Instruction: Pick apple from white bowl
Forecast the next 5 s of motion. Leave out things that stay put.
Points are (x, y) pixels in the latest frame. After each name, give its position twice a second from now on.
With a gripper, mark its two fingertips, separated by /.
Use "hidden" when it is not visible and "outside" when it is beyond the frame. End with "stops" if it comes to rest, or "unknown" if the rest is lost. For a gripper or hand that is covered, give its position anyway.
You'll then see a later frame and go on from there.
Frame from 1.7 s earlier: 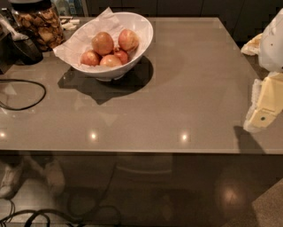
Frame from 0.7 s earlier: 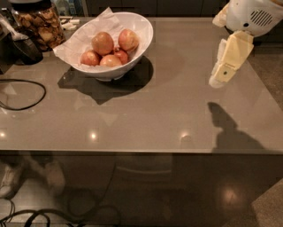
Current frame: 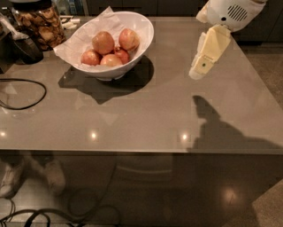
robot gripper: (195, 77)/(201, 51) (181, 71)/(186, 47) (167, 66)/(172, 42) (152, 57)/(157, 34) (140, 48)/(144, 26) (131, 48)/(135, 27) (123, 46)/(128, 27) (119, 45)/(124, 28) (115, 46)/(120, 29) (112, 48)/(117, 32) (109, 49)/(115, 34)

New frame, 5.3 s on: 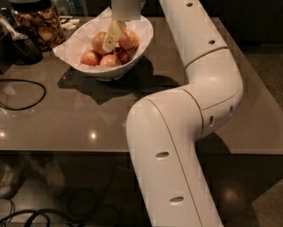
robot gripper: (107, 51)/(113, 35) (105, 52)/(110, 37) (103, 54)/(108, 39) (104, 56)/(109, 40) (105, 58)/(109, 42) (106, 60)/(109, 43) (107, 59)/(110, 44) (109, 56)/(110, 47) (109, 55)/(110, 48) (108, 53)/(109, 47) (106, 48)/(107, 43)

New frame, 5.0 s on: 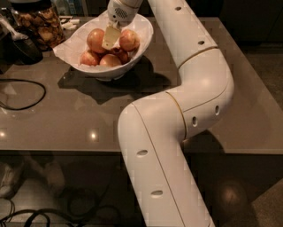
robot gripper: (106, 48)/(107, 43) (104, 36)/(105, 33) (104, 36)/(105, 33) (104, 36)/(105, 33) (102, 43)/(105, 31) (99, 49)/(104, 28) (96, 48)/(101, 28) (95, 47)/(100, 30) (94, 49)/(99, 33) (93, 52)/(98, 35) (93, 53)/(98, 36)

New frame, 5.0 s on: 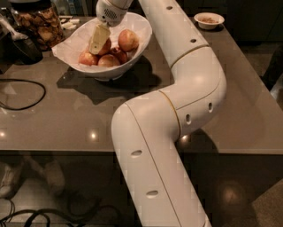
red-yellow apple: (100, 43) (100, 43) (100, 43) (100, 43) (100, 43) (100, 43) (100, 43) (100, 44) (100, 45) (99, 42) (98, 34)
robot gripper: (93, 53)/(98, 36) (94, 51)/(98, 37) (94, 49)/(98, 37) (94, 54)/(99, 35) (95, 57)/(100, 36) (95, 59)/(100, 38) (96, 59)/(100, 39) (95, 55)/(100, 40) (94, 55)/(99, 40) (93, 52)/(98, 37) (92, 44)/(97, 29)

